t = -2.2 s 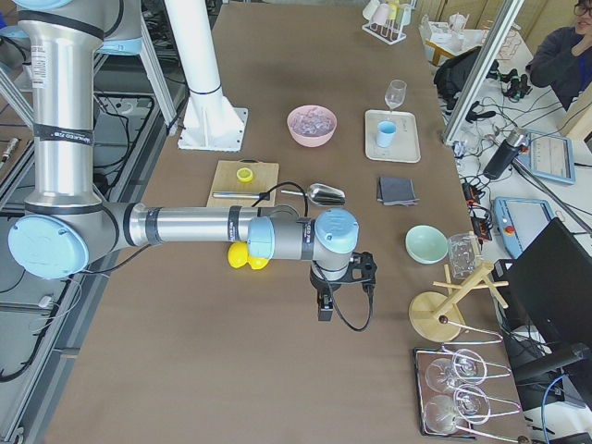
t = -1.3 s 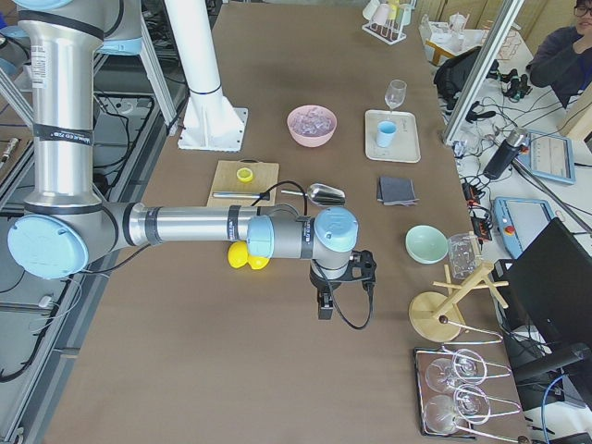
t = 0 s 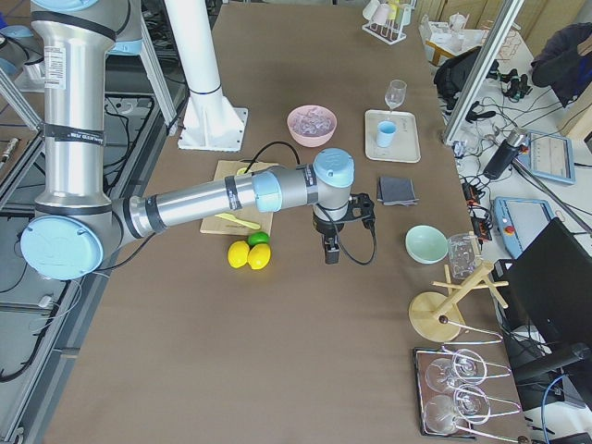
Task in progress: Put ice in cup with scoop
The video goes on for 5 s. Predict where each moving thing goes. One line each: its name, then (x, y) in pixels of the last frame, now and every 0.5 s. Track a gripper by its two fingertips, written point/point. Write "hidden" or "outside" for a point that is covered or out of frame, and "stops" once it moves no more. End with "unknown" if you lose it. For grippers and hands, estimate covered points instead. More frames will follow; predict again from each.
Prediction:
metal ice scoop: hidden hidden hidden (321, 194) (321, 194) (321, 194) (321, 194) (322, 196) (327, 188) (333, 177) (333, 171)
robot's left gripper: (345, 3)/(334, 8) (342, 21)/(327, 23) (344, 39)/(327, 42) (339, 50)/(320, 52) (334, 69)/(316, 71) (326, 85)/(307, 86) (327, 95)/(308, 97) (327, 102)/(308, 104) (326, 105)/(308, 107) (323, 108)/(304, 110) (322, 110)/(302, 112)
robot's right gripper: (323, 234)/(329, 263) (318, 207)/(320, 232) (309, 182)/(308, 203) (294, 173)/(293, 192) (293, 179)/(292, 196) (294, 185)/(293, 203) (291, 185)/(289, 203) (290, 193)/(289, 202) (290, 193)/(289, 197) (299, 182)/(300, 187) (309, 183)/(312, 187)

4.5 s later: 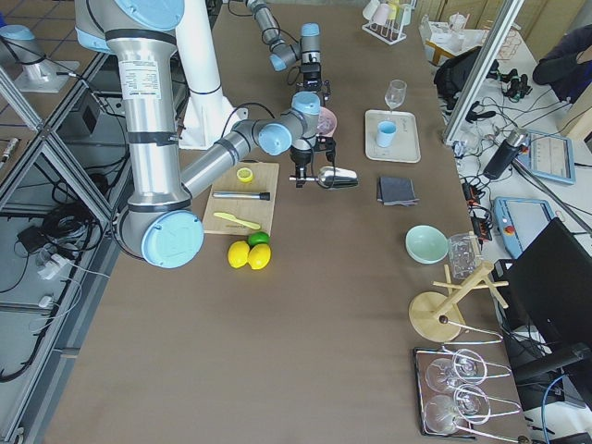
metal ice scoop: (333, 178) (333, 172) (334, 166) (327, 155) (315, 135) (308, 122) (304, 116) (303, 114) (307, 116) (308, 119) (306, 123)
robot's right gripper: (298, 183)/(299, 187) (309, 183)/(311, 187) (306, 179)/(310, 182) (303, 170)/(308, 173) (302, 156)/(307, 158) (285, 134)/(290, 136) (284, 121)/(289, 123) (287, 117)/(292, 119) (292, 116)/(297, 118) (293, 118)/(298, 120) (291, 120)/(296, 122)

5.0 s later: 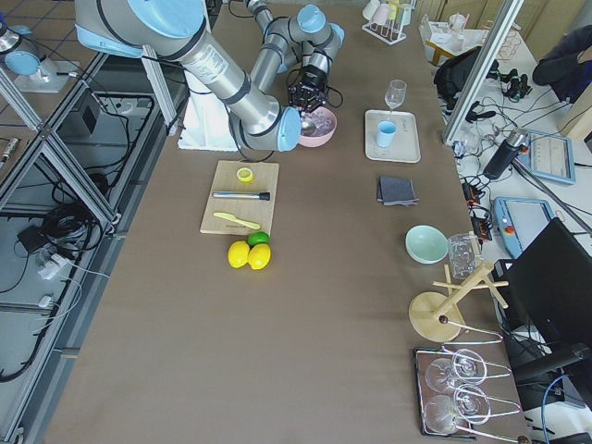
robot's right gripper: (291, 120)/(296, 122) (290, 126)/(295, 128) (291, 131)/(296, 133) (291, 137)/(296, 139) (292, 143)/(297, 144) (292, 146)/(297, 147) (295, 150)/(300, 151) (296, 151)/(301, 152) (295, 146)/(300, 147) (292, 142)/(297, 143) (291, 143)/(296, 143)

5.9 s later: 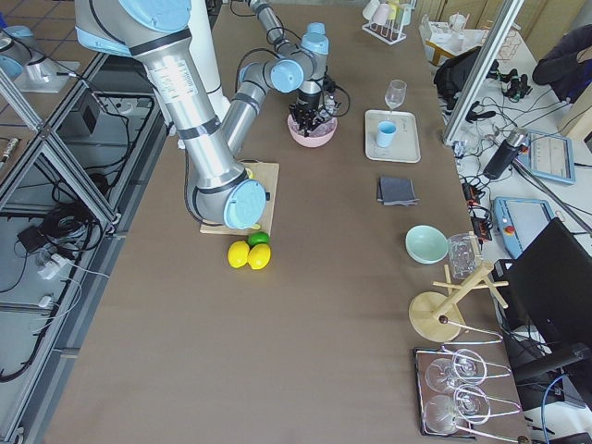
metal ice scoop: (320, 118) (333, 116) (346, 114) (360, 113) (369, 111) (369, 109) (370, 107) (369, 104) stops
robot's right gripper: (300, 134)/(305, 136) (313, 134)/(316, 137) (318, 128)/(320, 131) (329, 121)/(331, 124) (339, 115)/(339, 118) (335, 112)/(335, 116) (334, 104)/(334, 108) (339, 98)/(339, 102) (337, 99)/(336, 103) (335, 91)/(334, 96) (336, 91)/(335, 95)

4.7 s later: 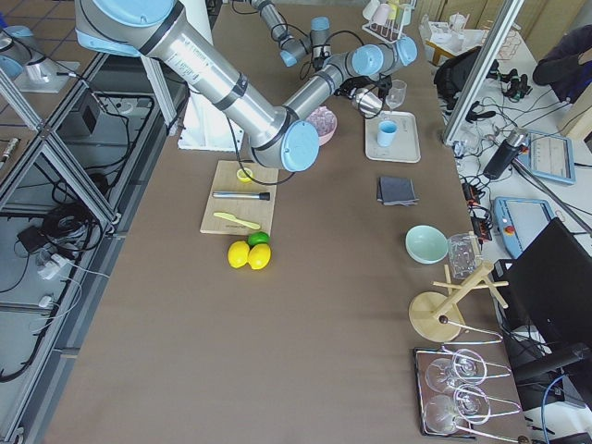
metal ice scoop: (366, 102) (368, 103) (369, 104) (362, 119) (348, 142) (335, 165) (330, 177) (328, 186) stops
robot's left gripper: (335, 101)/(317, 103) (335, 101)/(317, 103) (336, 100)/(317, 103) (336, 100)/(317, 103) (339, 97)/(320, 100) (342, 92)/(324, 96) (345, 77)/(327, 82) (354, 60)/(337, 66) (363, 36)/(347, 45) (363, 14)/(351, 24) outside/(345, 7)
robot's right gripper: (335, 90)/(334, 94) (336, 93)/(335, 98) (337, 102)/(337, 106) (321, 125)/(321, 130) (303, 146)/(303, 151) (297, 173)/(297, 177) (294, 185)/(294, 189) (295, 190)/(295, 194) (295, 185)/(295, 194) (299, 173)/(298, 192) (312, 169)/(314, 189)

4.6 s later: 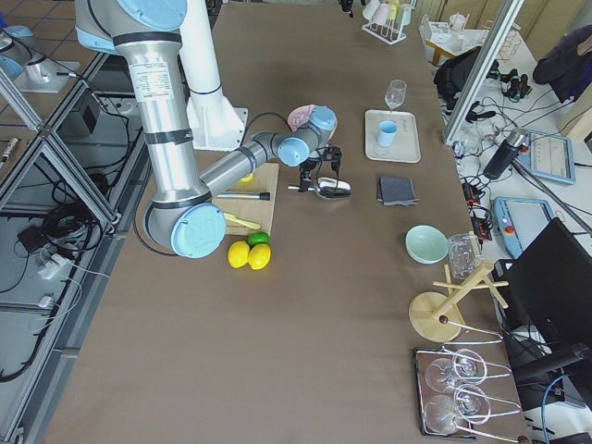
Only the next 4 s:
robot's left gripper: (362, 11)/(351, 22) outside/(343, 4) outside outside outside stops
robot's right gripper: (300, 172)/(300, 191) (316, 171)/(318, 191) (330, 199)/(338, 221) (333, 243)/(343, 269) (322, 281)/(331, 313) (313, 286)/(320, 319) (318, 283)/(321, 316) stops

